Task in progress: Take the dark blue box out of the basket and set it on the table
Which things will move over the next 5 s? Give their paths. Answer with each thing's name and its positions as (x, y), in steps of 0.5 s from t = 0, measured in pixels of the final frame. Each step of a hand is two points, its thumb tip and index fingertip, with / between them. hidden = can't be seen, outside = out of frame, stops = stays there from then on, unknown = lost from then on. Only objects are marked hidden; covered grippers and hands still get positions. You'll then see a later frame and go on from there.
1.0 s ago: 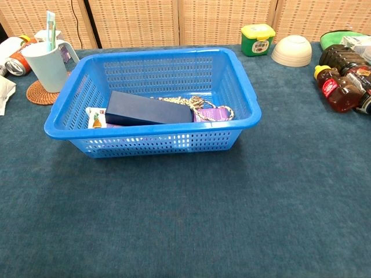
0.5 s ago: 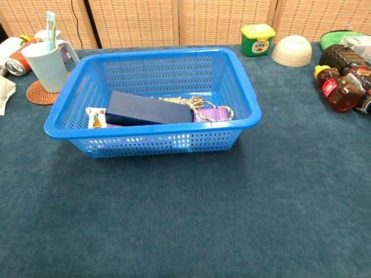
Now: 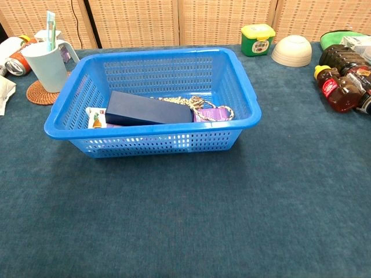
dark blue box: (149, 112) (149, 112) (149, 112) (149, 112) (149, 112) (149, 112) (149, 110) (150, 106) (148, 83) (176, 26) (265, 16)
robot hand: outside (359, 71)/(370, 17) (242, 94)/(219, 35) (191, 105)/(163, 46) (162, 118)/(137, 60) (145, 126)/(126, 72) (140, 126)/(127, 73) (140, 120)/(134, 85) (138, 95)/(133, 62) (163, 35)/(160, 11) (250, 26)/(248, 0)

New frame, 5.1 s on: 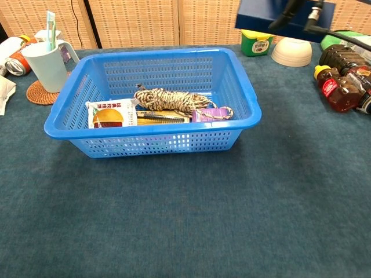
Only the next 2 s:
dark blue box: (286, 16) (326, 65) (313, 90) (310, 106) (311, 118)
robot hand: (270, 27)/(268, 0) (312, 73)/(307, 46) (299, 98)/(292, 73) (297, 114)/(288, 89) (301, 108)/(281, 76)

